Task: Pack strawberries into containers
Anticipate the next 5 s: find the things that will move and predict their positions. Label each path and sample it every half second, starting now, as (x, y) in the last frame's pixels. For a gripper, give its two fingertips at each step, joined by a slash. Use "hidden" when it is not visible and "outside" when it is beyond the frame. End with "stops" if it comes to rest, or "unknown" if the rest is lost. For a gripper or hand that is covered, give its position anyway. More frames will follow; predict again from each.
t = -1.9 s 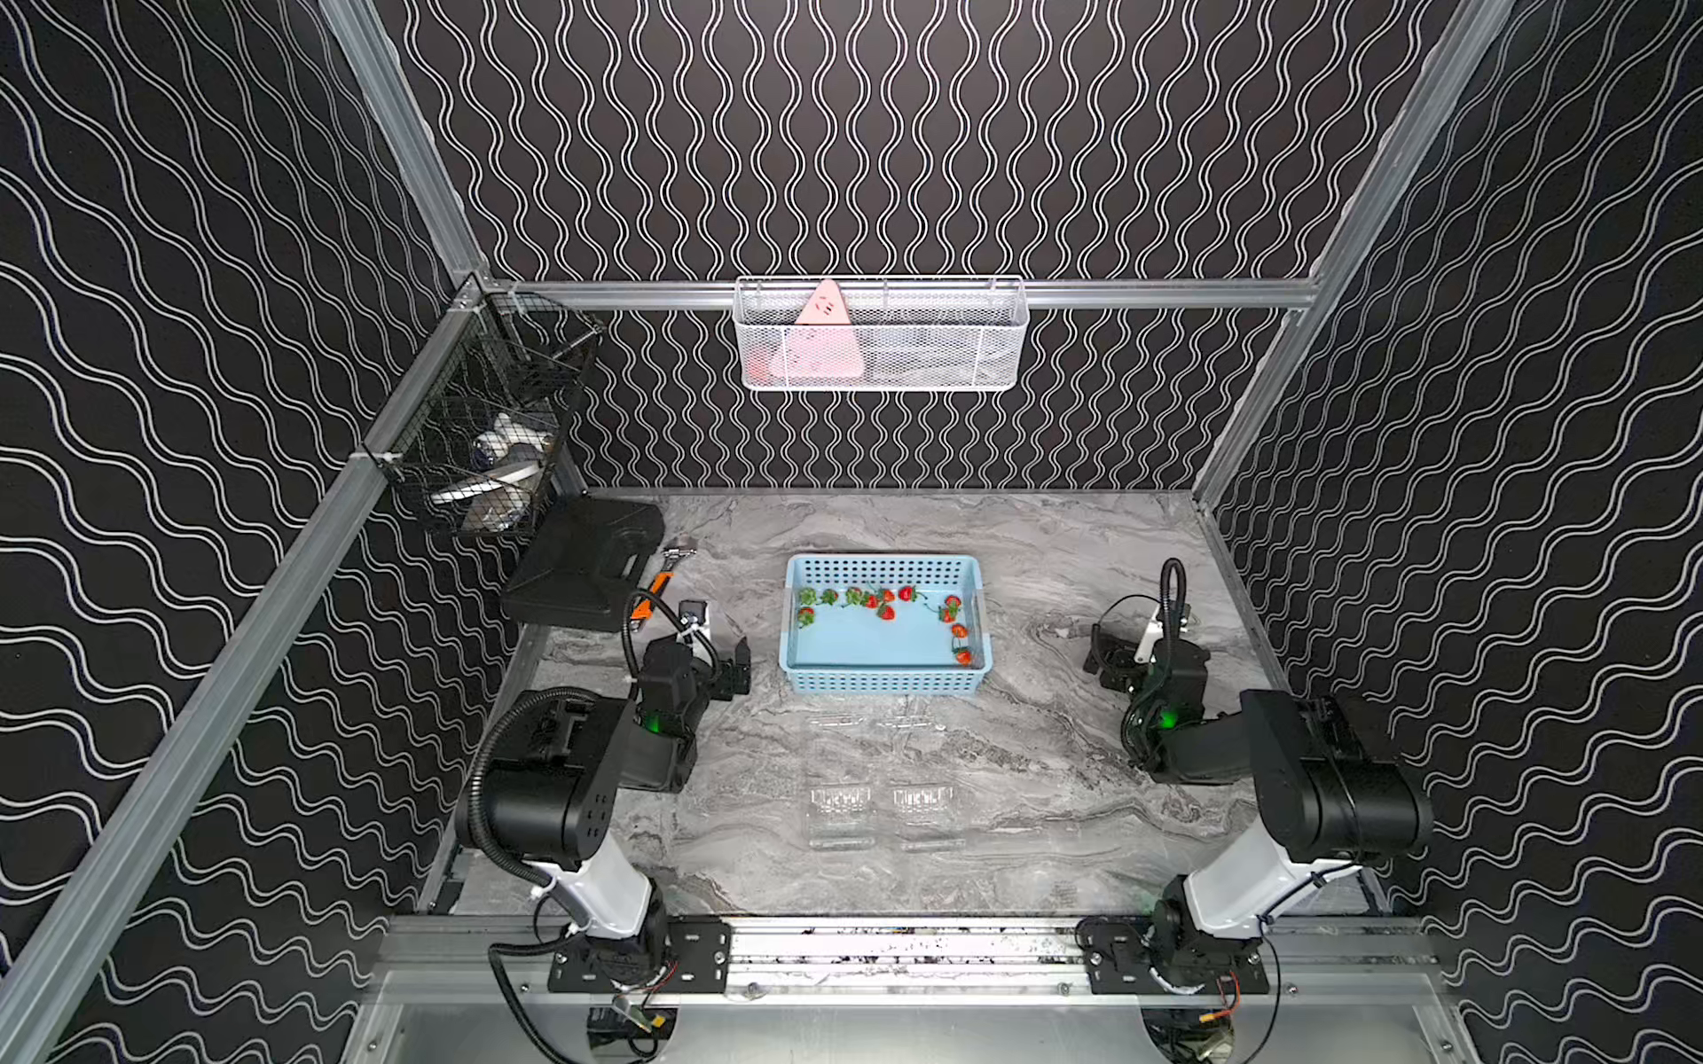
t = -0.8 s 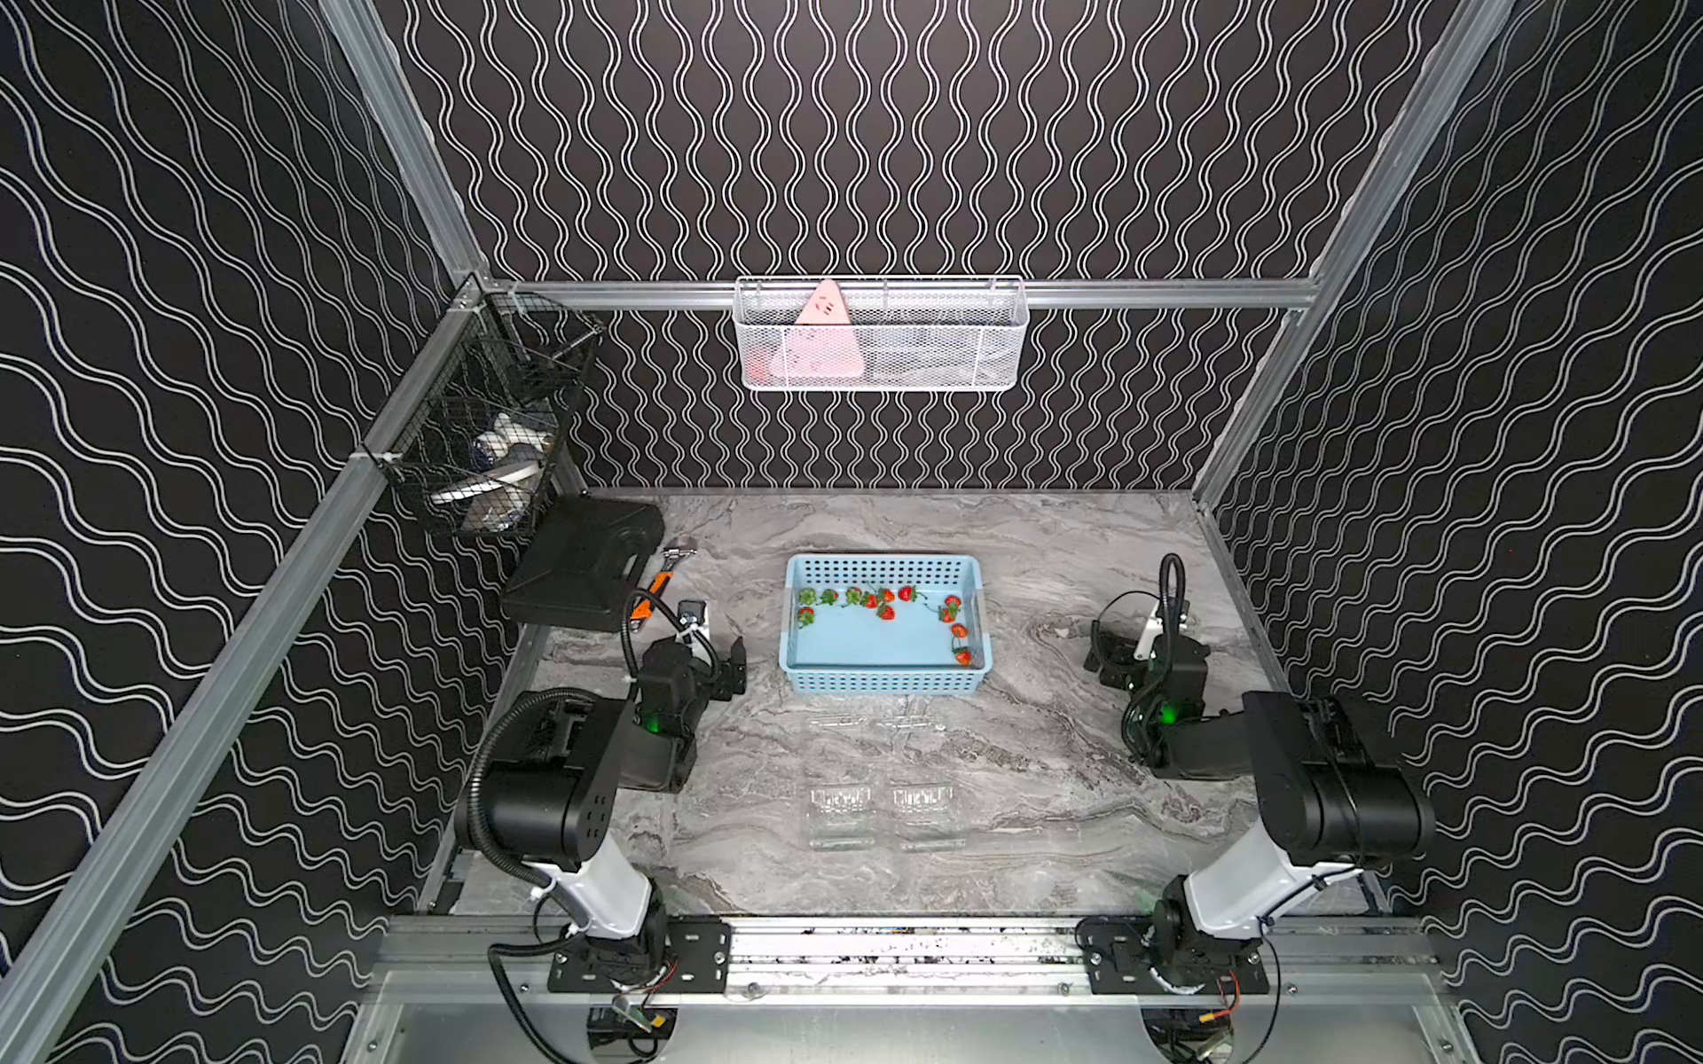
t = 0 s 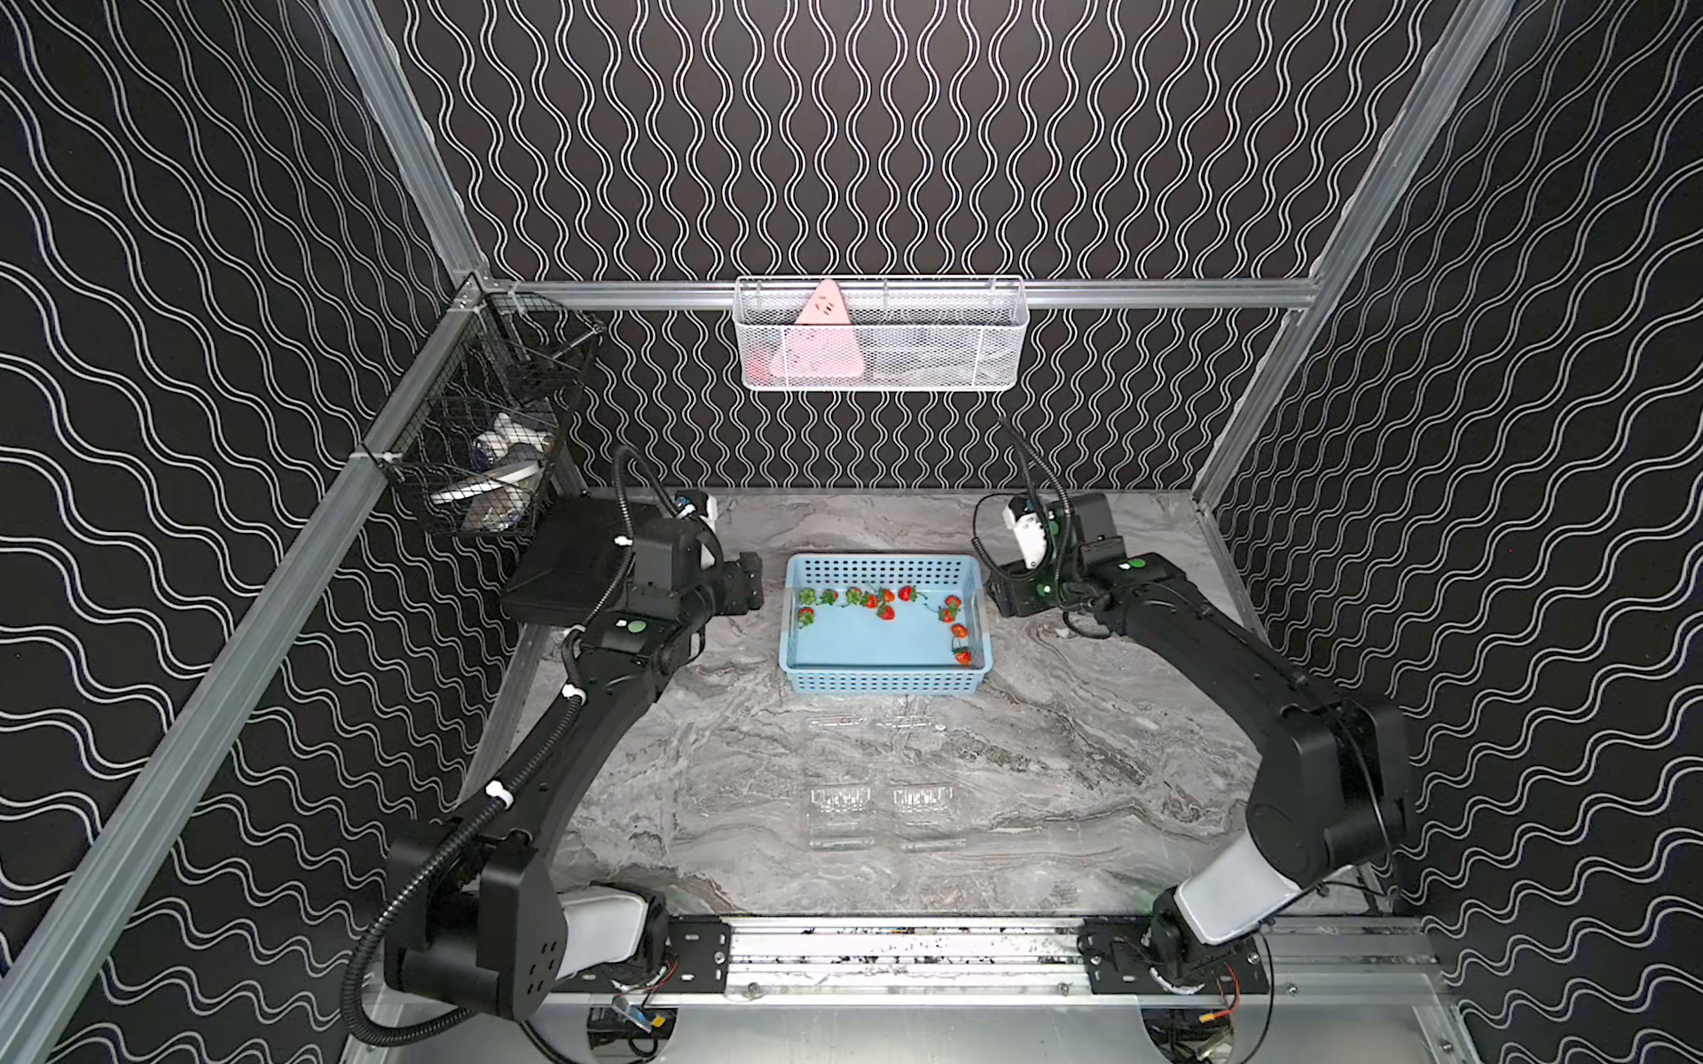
robot's left gripper: (705, 565)/(759, 562) (735, 608)/(779, 608) stops
robot's right gripper: (988, 587)/(1030, 574) (938, 609)/(959, 594) (929, 621)/(944, 607) (925, 600)/(934, 592) (935, 564)/(935, 564) (936, 593)/(936, 592) (918, 619)/(928, 611) (919, 609)/(937, 595) (925, 630)/(939, 618) (931, 629)/(935, 626) (934, 598)/(940, 593)

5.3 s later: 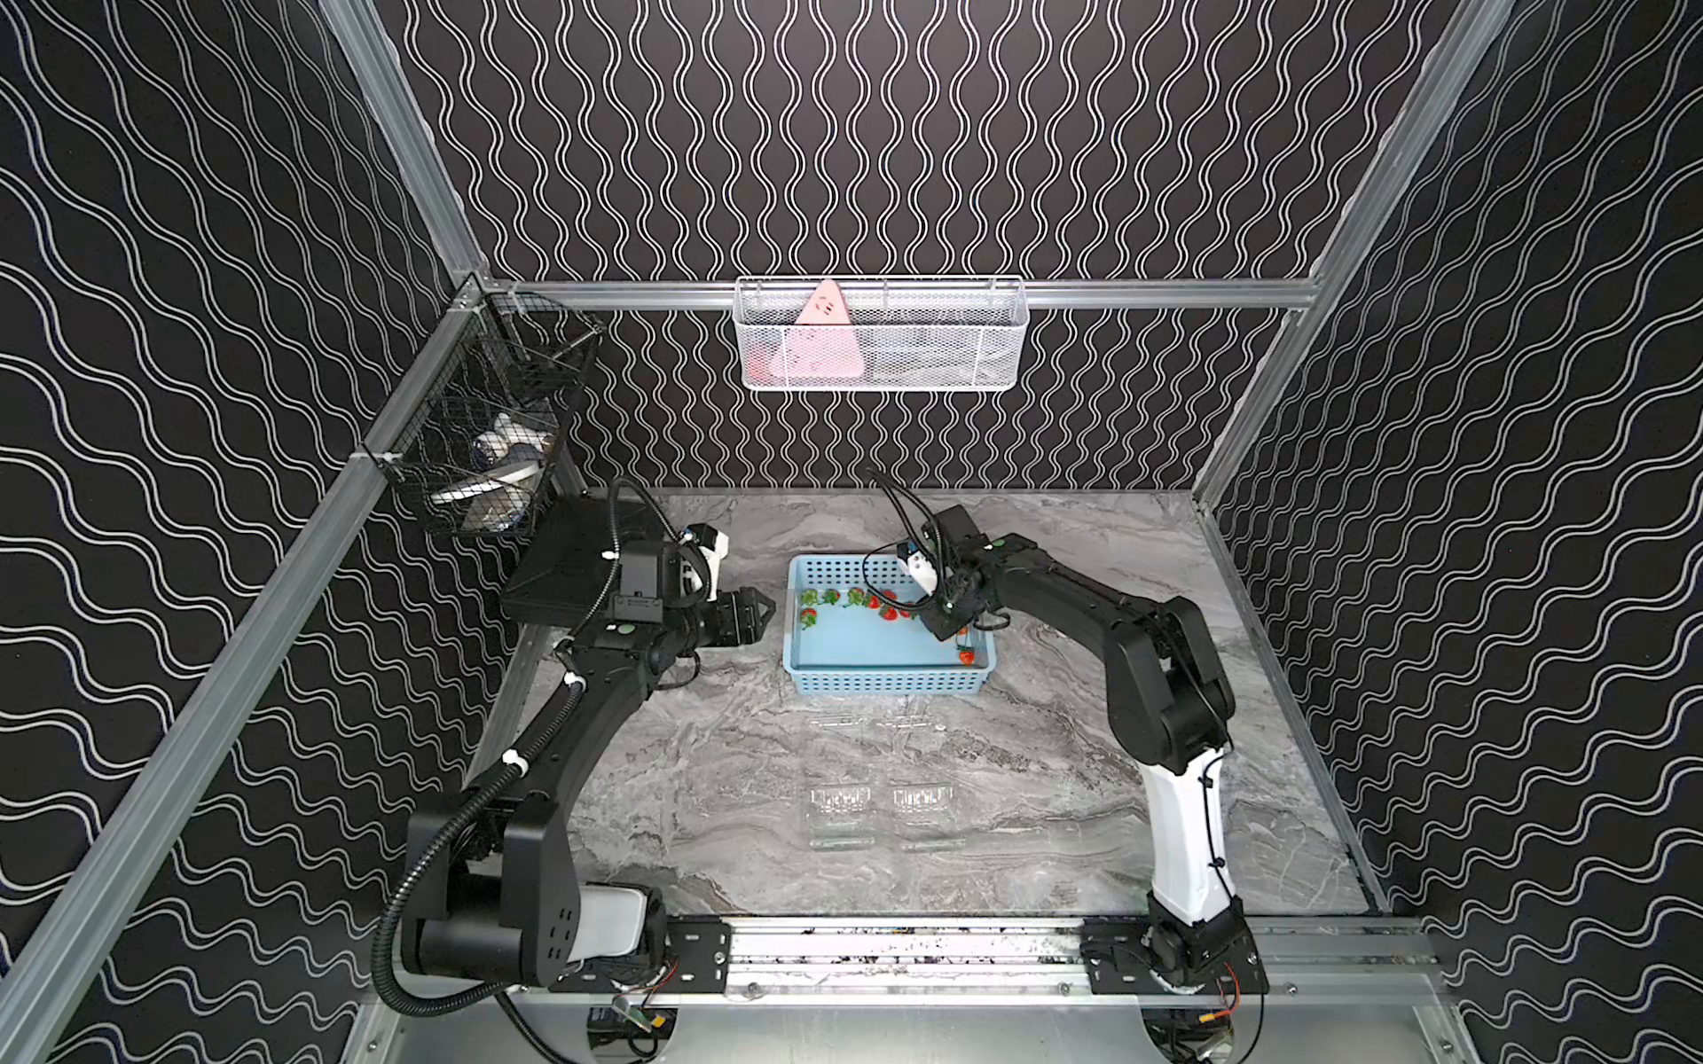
red strawberry: hidden hidden hidden hidden (953, 737) hidden hidden (939, 806) stops
robot's right gripper: (927, 625)/(942, 614) (928, 626)/(939, 618) (933, 602)/(933, 602) (946, 601)/(947, 601) (935, 749)/(935, 749) (931, 818)/(941, 811) (905, 712)/(930, 696) (914, 617)/(937, 606) (913, 610)/(932, 600) (909, 608)/(926, 599) (886, 622)/(907, 613)

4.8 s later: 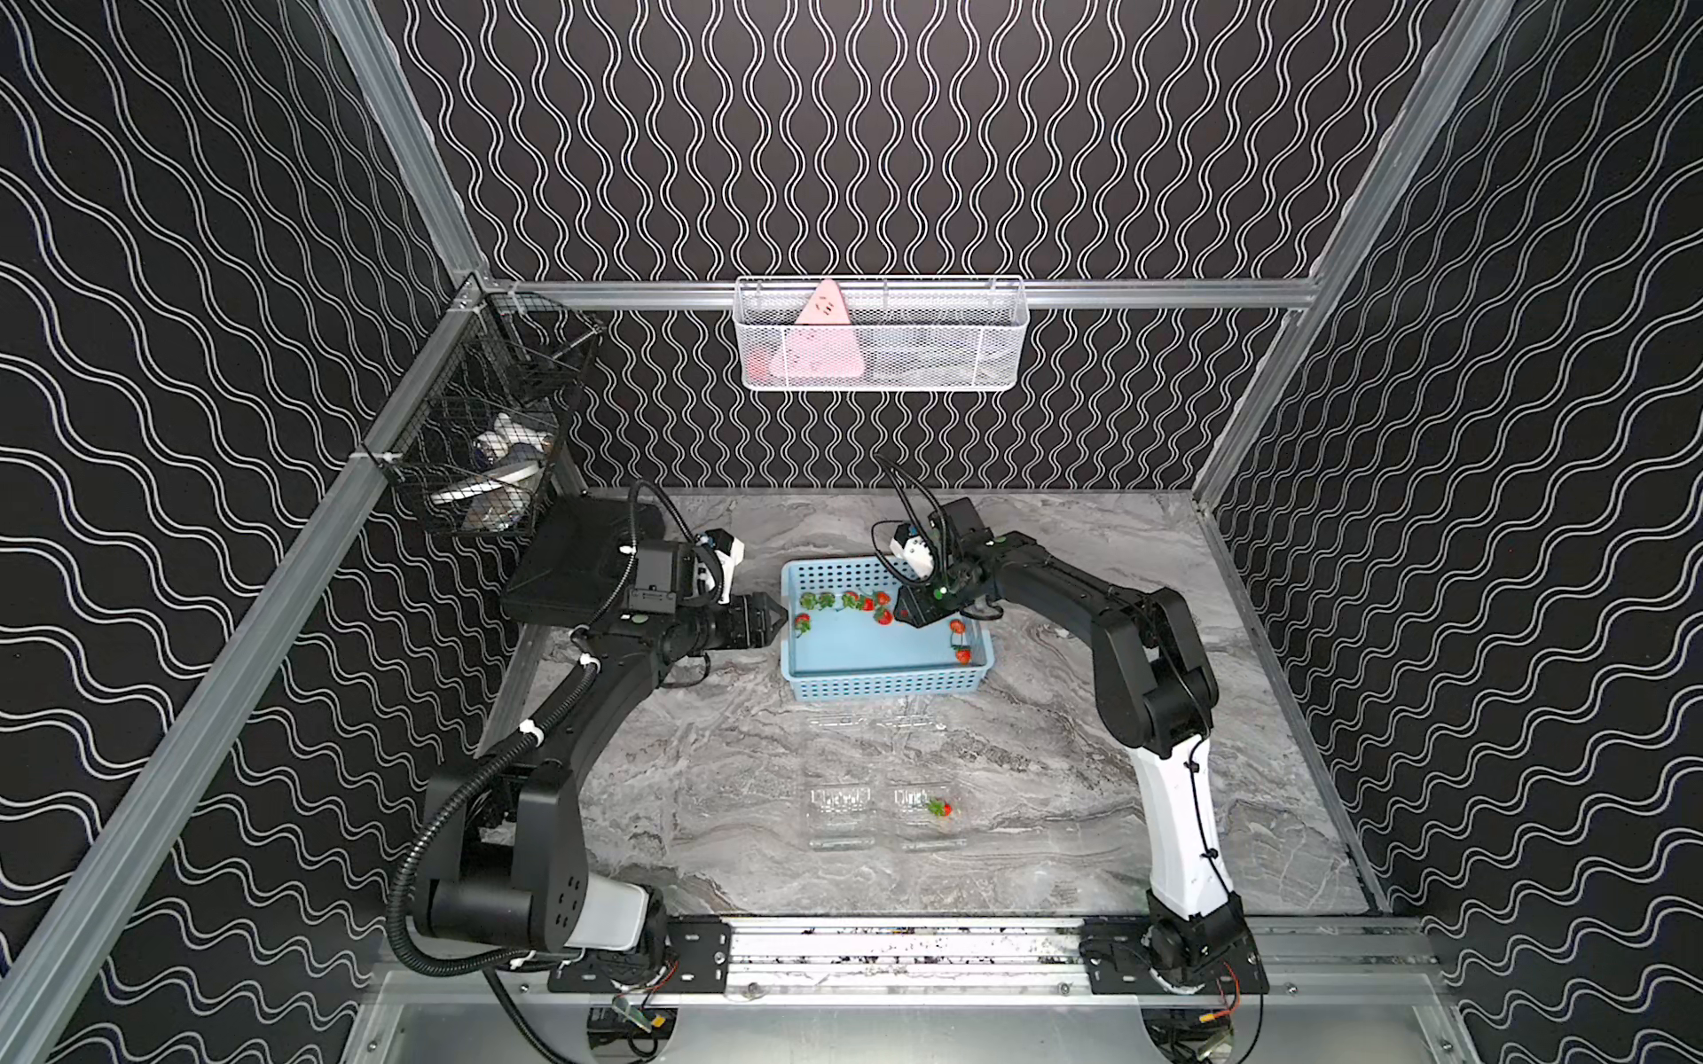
robot's right gripper: (895, 615)/(915, 606) (890, 616)/(911, 606) (890, 613)/(909, 603) (899, 608)/(910, 602) (911, 633)/(923, 626) (926, 806)/(939, 796) (913, 786)/(939, 766) (882, 635)/(907, 623) (869, 628)/(892, 615) (871, 617)/(882, 610) (889, 587)/(901, 580)

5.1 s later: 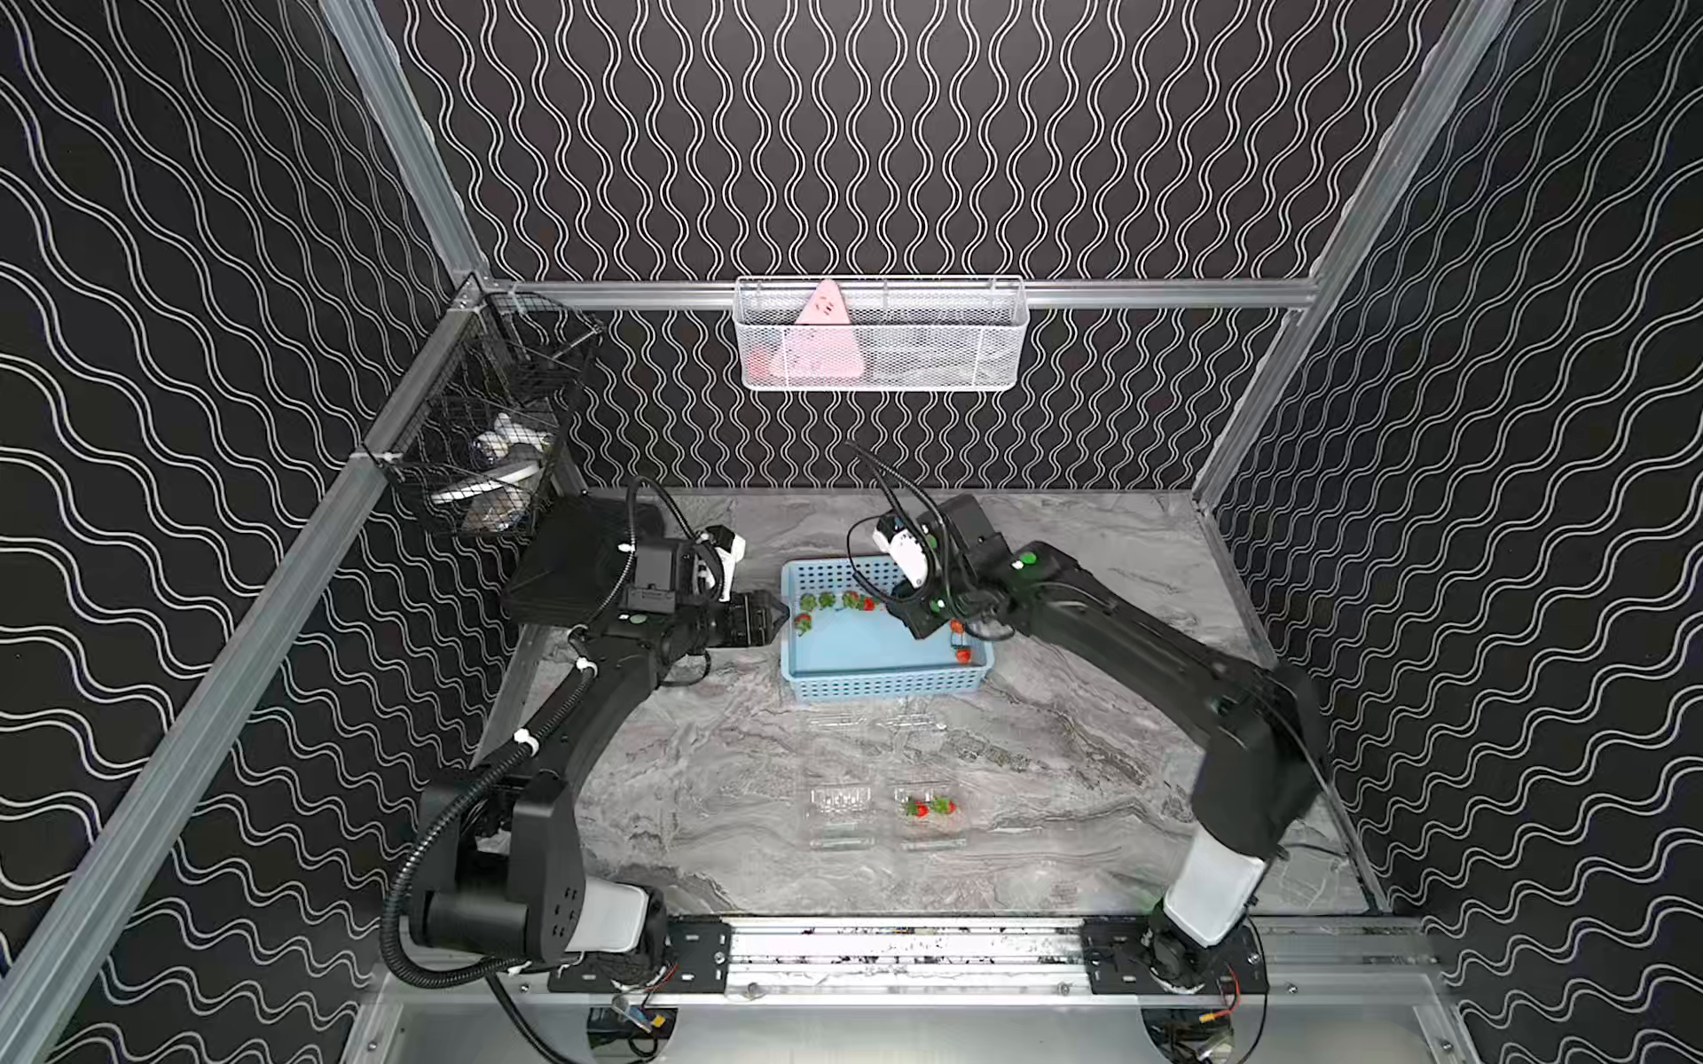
robot's right gripper: (891, 607)/(903, 599) (932, 783)/(944, 774) (928, 821)/(952, 803) (891, 657)/(919, 645) (908, 590)/(933, 580) (929, 601)/(954, 588) (927, 612)/(955, 601) (910, 605)/(939, 597) (932, 622)/(960, 613) (936, 630)/(957, 623) (944, 604)/(954, 601)

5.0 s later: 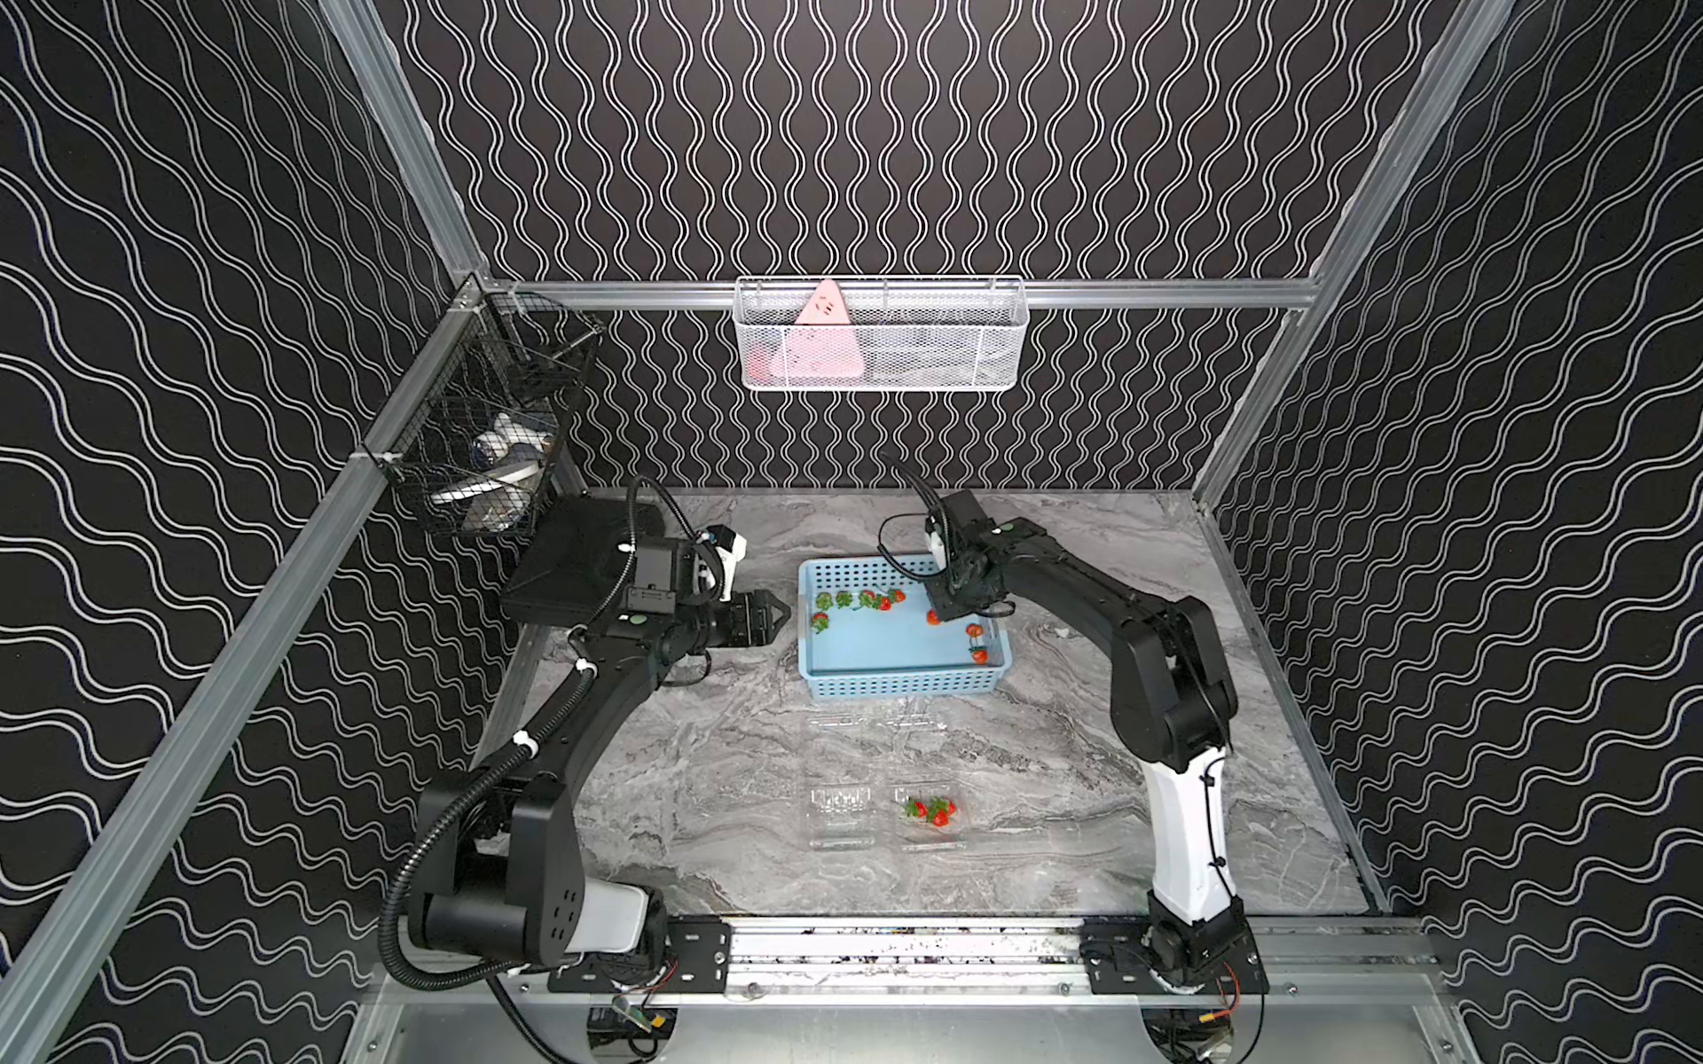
red strawberry: (934, 614) hidden hidden hidden hidden hidden hidden hidden hidden (953, 817) (953, 817)
robot's right gripper: (944, 606)/(954, 603) (931, 624)/(958, 616) (925, 624)/(955, 619) (928, 618)/(949, 614) (928, 627)/(945, 622) (938, 612)/(947, 610) (927, 625)/(937, 621) (936, 786)/(947, 779) (929, 818)/(957, 801) (924, 651)/(954, 642) (897, 607)/(922, 599)

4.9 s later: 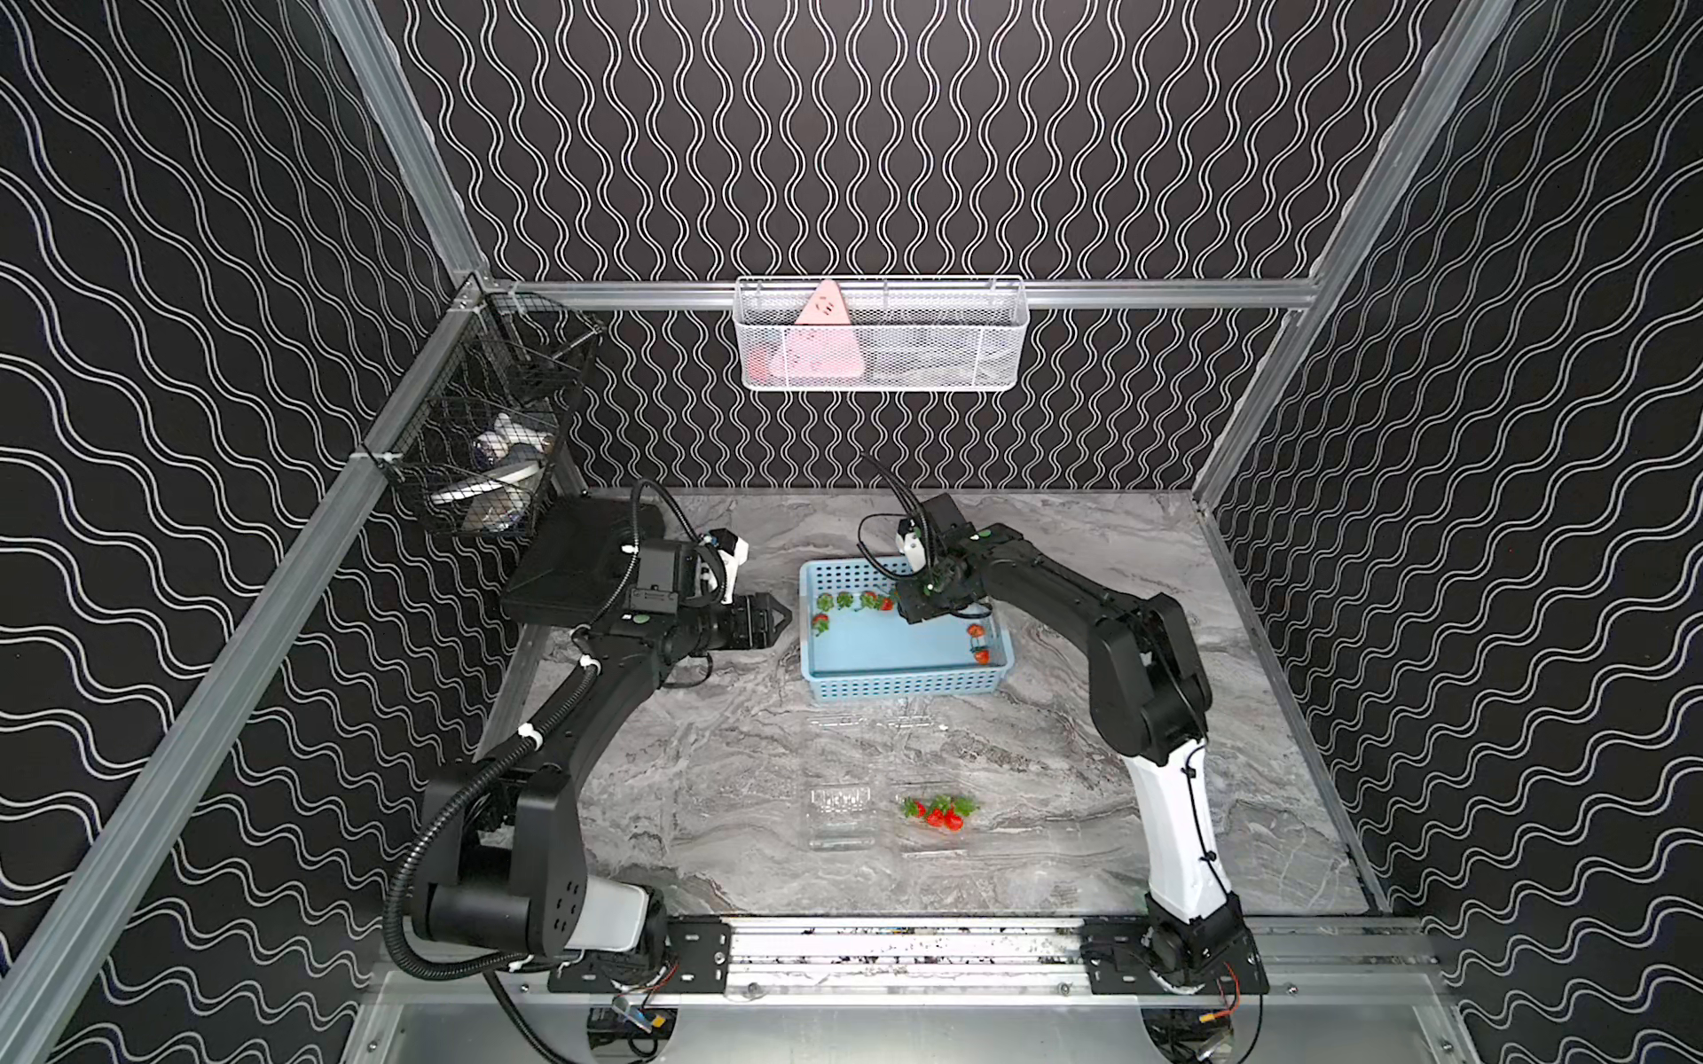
robot's right gripper: (901, 610)/(927, 603) (890, 602)/(914, 595) (881, 593)/(901, 586) (891, 590)/(901, 587) (910, 625)/(920, 620) (955, 809)/(967, 803) (942, 819)/(966, 804) (957, 650)/(986, 642) (946, 605)/(972, 595) (960, 632)/(987, 620) (924, 615)/(952, 609)

